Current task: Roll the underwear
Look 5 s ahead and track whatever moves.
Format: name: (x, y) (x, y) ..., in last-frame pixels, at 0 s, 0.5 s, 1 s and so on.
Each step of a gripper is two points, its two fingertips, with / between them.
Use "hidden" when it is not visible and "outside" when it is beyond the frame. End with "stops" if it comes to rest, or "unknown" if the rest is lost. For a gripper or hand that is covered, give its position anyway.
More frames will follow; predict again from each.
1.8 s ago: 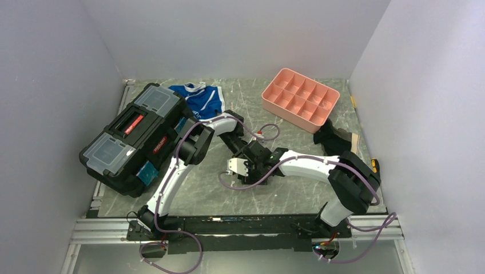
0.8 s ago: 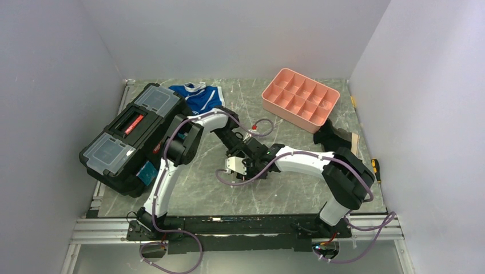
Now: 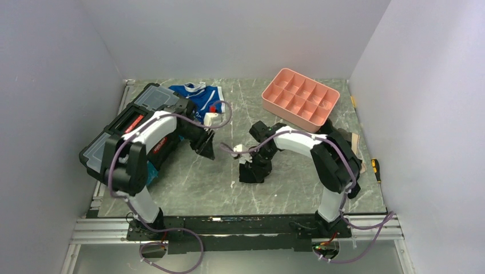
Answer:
robot's left gripper: (212, 154)/(215, 158) (210, 157)/(214, 170) (242, 168)/(241, 184) (248, 171)/(246, 185) (248, 177)/(248, 177) stops
robot's right gripper: (258, 180)/(258, 179) (256, 178)/(256, 178) (256, 180)/(256, 179) (256, 180)/(256, 179) (256, 180)/(256, 180) (260, 173)/(260, 169) (276, 164)/(278, 159) (284, 161)/(288, 153) (267, 172)/(269, 158) (258, 179)/(258, 163) (255, 179)/(255, 169)

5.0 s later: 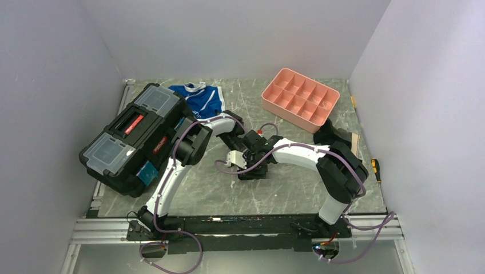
robot's left gripper: (249, 176)/(249, 177) (244, 174)/(245, 176) (232, 168)/(235, 171) (214, 152)/(219, 156) (207, 149)/(212, 159) (236, 161)/(237, 179) (249, 166)/(247, 185) (250, 176)/(250, 182) (251, 178)/(250, 180) (251, 176)/(251, 179) (252, 175)/(252, 176)
robot's right gripper: (255, 178)/(255, 170) (253, 180)/(253, 178) (252, 180)/(251, 178) (253, 179)/(253, 178) (254, 179)/(254, 178) (256, 182)/(256, 182) (256, 182)/(256, 182) (257, 183)/(257, 182) (262, 177)/(263, 174) (280, 163)/(282, 159) (286, 157)/(291, 148)

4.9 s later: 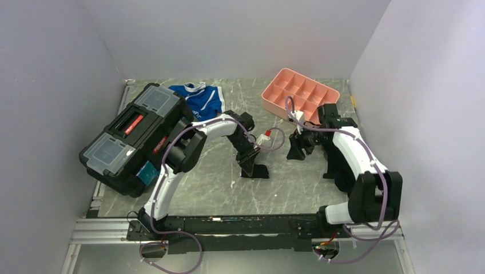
black underwear with pale waistband: (255, 171) (256, 170) (256, 170) (256, 170) (256, 170) (254, 170) (253, 171) (251, 171) (261, 159) (273, 146) (284, 133)
robot's left gripper: (252, 175)/(252, 176) (253, 175)/(253, 176) (253, 175)/(254, 176) (253, 175)/(254, 175) (253, 175)/(254, 175) (252, 174)/(253, 174) (243, 172)/(247, 170) (234, 168)/(240, 168) (228, 153)/(234, 155) (225, 147)/(231, 151) (224, 141)/(230, 146)
robot's right gripper: (287, 157)/(292, 149) (272, 173)/(274, 160) (263, 179)/(263, 165) (261, 179)/(261, 165) (260, 176)/(260, 168) (260, 174)/(260, 170) (258, 180)/(258, 177) (254, 179)/(254, 175) (267, 187)/(267, 185) (274, 172)/(274, 169) (287, 141)/(290, 138)

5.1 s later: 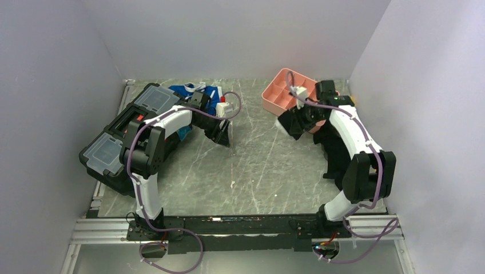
black underwear with pale waistband: (289, 124) (294, 111) (297, 100) (291, 106) (277, 120) (264, 144) (271, 128) (279, 121) (286, 116) (287, 114) (290, 118)
pink divided tray: (300, 99) (300, 99) (300, 99) (296, 103) (279, 114) (260, 136) (261, 137) (261, 137) (262, 137) (269, 140) (270, 140)
robot's left gripper: (224, 140)/(230, 146) (223, 141)/(229, 146) (222, 141)/(229, 146) (222, 140)/(228, 146) (216, 136)/(224, 143) (210, 127)/(220, 134) (214, 131)/(224, 136) (221, 136)/(228, 138) (224, 143)/(232, 145) (231, 149)/(240, 151) (233, 150)/(242, 152)
robot's right gripper: (291, 131)/(294, 129) (302, 103)/(306, 102) (299, 107)/(303, 106) (293, 115)/(296, 113) (281, 129)/(283, 126) (270, 152)/(270, 149) (277, 134)/(279, 131) (289, 119)/(294, 116) (290, 119)/(294, 117) (288, 117)/(292, 114) (295, 118)/(299, 115)

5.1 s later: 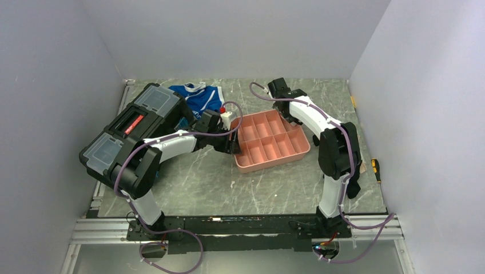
robot's right gripper: (296, 118)/(300, 115) (295, 120)/(299, 117) (289, 125)/(292, 122) (290, 125)/(294, 122) (289, 129)/(293, 127) (285, 127)/(295, 122) (286, 125)/(295, 121) (287, 124)/(295, 120) (288, 120)/(294, 116) (291, 129)/(294, 127) (290, 118)/(297, 114)

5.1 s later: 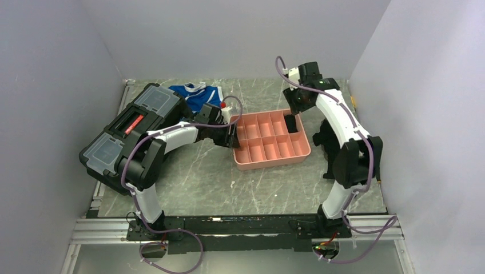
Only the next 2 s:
robot's left gripper: (232, 146)/(240, 147) (227, 139)/(237, 142) (211, 114)/(227, 123) (169, 103)/(192, 112) (142, 115)/(168, 122)
robot's right gripper: (293, 113)/(302, 108) (312, 113)/(325, 110) (319, 120)/(342, 118) stops

